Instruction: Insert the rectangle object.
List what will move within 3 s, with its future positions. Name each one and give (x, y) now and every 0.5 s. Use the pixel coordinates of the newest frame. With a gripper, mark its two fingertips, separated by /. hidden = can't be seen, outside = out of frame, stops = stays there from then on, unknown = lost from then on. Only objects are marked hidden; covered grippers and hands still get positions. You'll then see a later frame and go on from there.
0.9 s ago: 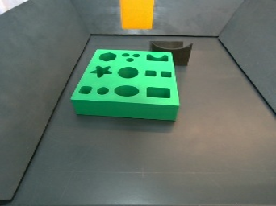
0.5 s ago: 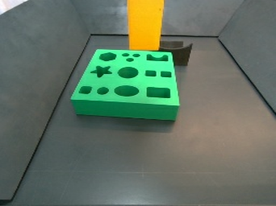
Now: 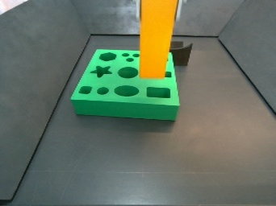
orange rectangular block: (156, 34) (154, 55) (158, 57) (162, 58) (162, 57) (164, 67) (167, 78)
robot gripper: (138, 21)/(177, 21) (138, 43)/(173, 46) (142, 45)/(177, 48) (147, 47)/(181, 49) (147, 44)/(181, 47) (150, 58)/(182, 60) (153, 72)/(183, 74)

